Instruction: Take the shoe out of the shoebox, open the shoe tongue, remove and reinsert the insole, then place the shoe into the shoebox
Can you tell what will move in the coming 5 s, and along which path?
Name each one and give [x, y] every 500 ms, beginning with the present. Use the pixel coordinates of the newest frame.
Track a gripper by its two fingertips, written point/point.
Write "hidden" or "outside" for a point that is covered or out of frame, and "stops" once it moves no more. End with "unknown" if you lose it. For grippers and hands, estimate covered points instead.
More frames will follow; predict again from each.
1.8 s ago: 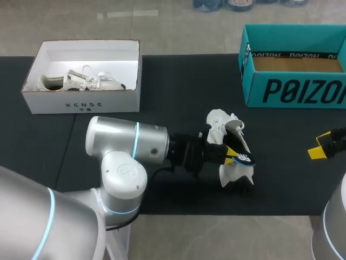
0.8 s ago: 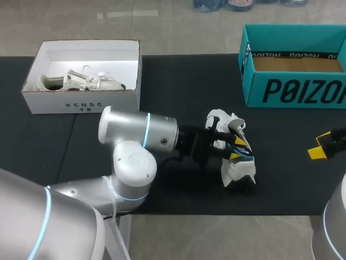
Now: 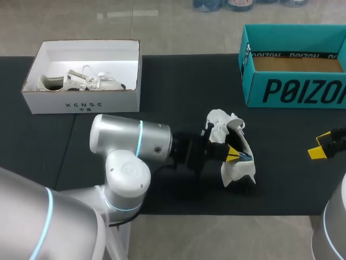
robot's left gripper: [238, 156]/[238, 156] [238, 155]/[238, 155] [241, 143]/[237, 157] [236, 129]/[221, 155] [237, 130]/[215, 150] [240, 133]/[213, 146] [237, 150]/[229, 151] [228, 153]/[228, 153] [235, 160]/[235, 160] [233, 166]/[233, 166] [233, 156]/[233, 156]

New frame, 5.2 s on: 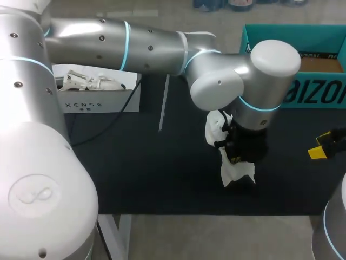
robot's left gripper: [233, 159]/[233, 159] [237, 163]/[237, 163] [232, 151]/[232, 151] [235, 140]/[235, 140] [242, 146]/[231, 150] [247, 141]/[223, 150] [248, 122]/[224, 134] [234, 128]/[225, 134] [233, 140]/[233, 141] [230, 150]/[228, 161] [234, 145]/[233, 166]

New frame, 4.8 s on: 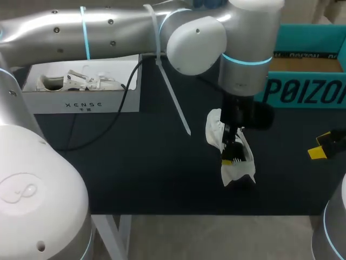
white sneaker with black logo: [231, 149] [231, 149] [231, 149] [231, 149] [231, 149] [231, 150] [233, 148] [230, 136] [197, 107] [176, 94] [158, 82]
black and blue insole: [231, 149] [231, 149] [231, 149] [231, 149] [231, 149] [231, 150] [233, 149] [237, 144] hidden hidden hidden
robot's left gripper: [230, 144]/[227, 164] [235, 152]/[235, 173] [242, 157]/[245, 179] [242, 164]/[246, 186] [239, 164]/[244, 186] [242, 169]/[245, 183] [242, 177]/[243, 179] [241, 163]/[241, 165] [184, 120]/[183, 121] [171, 112]/[170, 113] [167, 109]/[166, 110]

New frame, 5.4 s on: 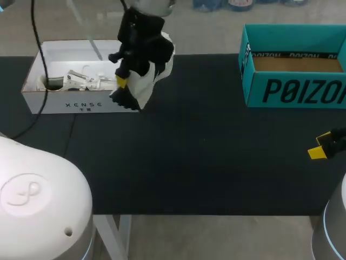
white sneaker with black logo: [144, 72] [101, 57] [87, 44] [80, 44] [68, 43] [61, 42] [67, 39] [75, 49] [80, 50] [82, 58] [82, 60]
robot's left gripper: [121, 84]/[119, 85] [63, 65]/[61, 66] [57, 60]/[54, 61] [44, 52]/[42, 53] [13, 43]/[11, 43] [13, 37]/[11, 36] [22, 31]/[19, 31] [34, 44]/[32, 44] [40, 46]/[38, 46] [42, 53]/[40, 52] [42, 54]/[40, 54]

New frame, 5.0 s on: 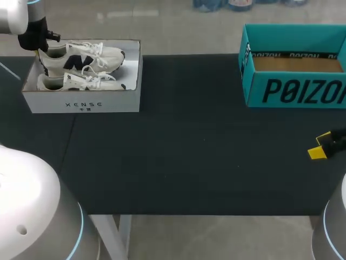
robot's left gripper: [42, 54]/[40, 54] [47, 61]/[45, 60] [50, 64]/[46, 63] [54, 42]/[33, 43] [41, 36]/[15, 43] [38, 32]/[11, 39] [38, 32]/[12, 39] [37, 52]/[10, 59] [32, 82]/[8, 83] [42, 78]/[19, 78] [50, 81]/[26, 82]

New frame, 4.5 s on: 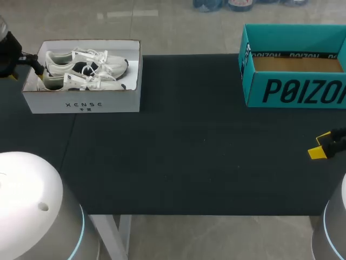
white sneaker with black logo: [81, 86] [81, 86] [81, 86] [81, 86] [81, 86] [81, 86] [82, 84] [75, 74] [89, 68] [118, 76] [159, 106]
robot's left gripper: [42, 78]/[19, 78] [50, 81]/[26, 82] [52, 81]/[29, 82] [54, 83]/[31, 84] [50, 83]/[36, 84] [50, 85]/[33, 85] [43, 85]/[40, 85] [33, 71]/[31, 71] [29, 52]/[27, 52] [71, 68]/[69, 68] [111, 96]/[108, 96]

